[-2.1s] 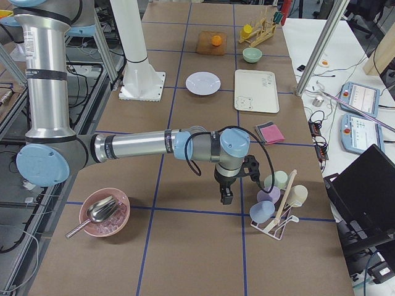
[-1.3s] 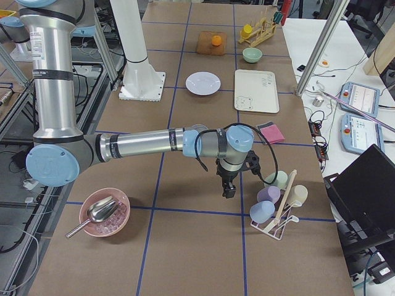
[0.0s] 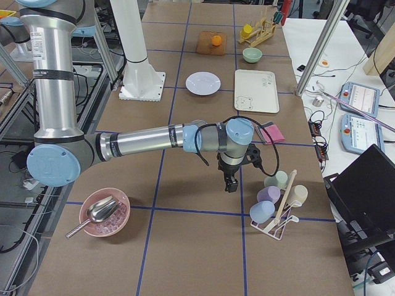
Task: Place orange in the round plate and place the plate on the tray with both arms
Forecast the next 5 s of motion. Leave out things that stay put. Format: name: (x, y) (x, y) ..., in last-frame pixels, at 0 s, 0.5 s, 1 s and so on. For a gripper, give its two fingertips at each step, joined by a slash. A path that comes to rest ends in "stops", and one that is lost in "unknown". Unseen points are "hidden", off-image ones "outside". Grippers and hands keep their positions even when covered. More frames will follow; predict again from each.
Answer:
robot's left gripper: outside outside/(228, 2) (231, 15)/(225, 20) (224, 27)/(218, 33) (221, 31)/(215, 37) (219, 34)/(213, 39) (218, 36)/(212, 41) (219, 39)/(213, 44) (220, 39)/(213, 44) (219, 40)/(214, 45) (219, 46)/(216, 49)
robot's right gripper: (220, 170)/(227, 190) (221, 168)/(229, 187) (222, 166)/(230, 185) (219, 164)/(228, 182) (218, 162)/(227, 180) (217, 163)/(225, 181) (216, 163)/(225, 181) (216, 163)/(224, 180) (215, 164)/(224, 181) (216, 165)/(225, 182) (217, 170)/(227, 186)

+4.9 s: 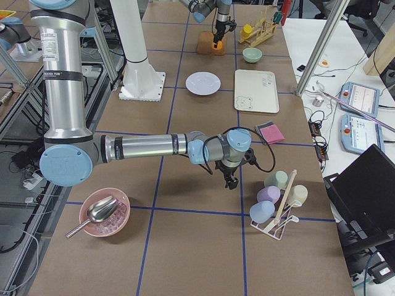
orange: (217, 45) (213, 58) (210, 71) (207, 81) stops
robot's left gripper: (219, 45)/(215, 48) (212, 60)/(211, 64) (207, 77)/(206, 84) (207, 79)/(206, 86) (206, 78)/(205, 85) (205, 78)/(204, 85) (208, 69)/(205, 77) (219, 43)/(214, 49) (234, 21)/(228, 27) (240, 12)/(233, 18) (241, 10)/(234, 16)
robot's right gripper: (217, 169)/(227, 186) (218, 169)/(227, 186) (218, 169)/(227, 186) (218, 169)/(227, 186) (218, 169)/(227, 186) (218, 169)/(227, 185) (218, 158)/(227, 174) (217, 130)/(223, 146) (214, 103)/(215, 118) (205, 85)/(202, 100) (200, 83)/(195, 95)

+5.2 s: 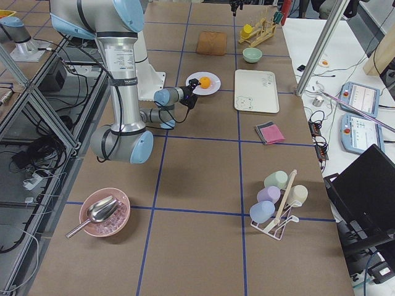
orange: (204, 83) (205, 82) (205, 82) (206, 81) (209, 79) (218, 77) (232, 76) (246, 75) (251, 79) (257, 83) (259, 85)
white round plate: (203, 83) (203, 83) (203, 83) (203, 82) (205, 80) (214, 78) (228, 77) (241, 76) (247, 80) (252, 83) (254, 85)
robot's right gripper: (200, 84)/(195, 96) (200, 87)/(196, 100) (201, 85)/(197, 96) (201, 85)/(199, 92) (201, 87)/(201, 88) (205, 82)/(205, 83) (219, 78)/(219, 79) (235, 81)/(235, 82) (245, 84)/(244, 85) (246, 88)/(246, 89) (247, 84)/(242, 91)

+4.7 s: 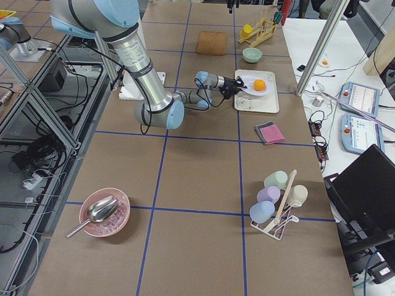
robot's left gripper: (237, 9)/(231, 14) (237, 8)/(231, 13) (237, 7)/(231, 12) (237, 5)/(231, 11) (236, 4)/(230, 10) (235, 3)/(229, 9) outside/(227, 3) outside/(223, 1) stops
robot's right gripper: (247, 88)/(246, 90) (241, 80)/(235, 90) (231, 79)/(226, 92) (225, 89)/(224, 104) (231, 118)/(235, 132) (228, 161)/(237, 176) (227, 182)/(239, 199) (226, 182)/(239, 200) (218, 186)/(228, 205) (215, 189)/(225, 208) (220, 186)/(231, 205)

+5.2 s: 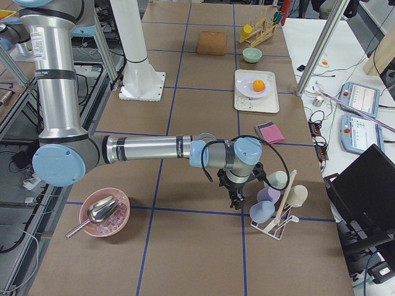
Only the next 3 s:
robot's right gripper: (221, 187)/(232, 206) (224, 185)/(234, 205) (225, 180)/(232, 200) (227, 178)/(231, 198) (229, 177)/(233, 198) stops

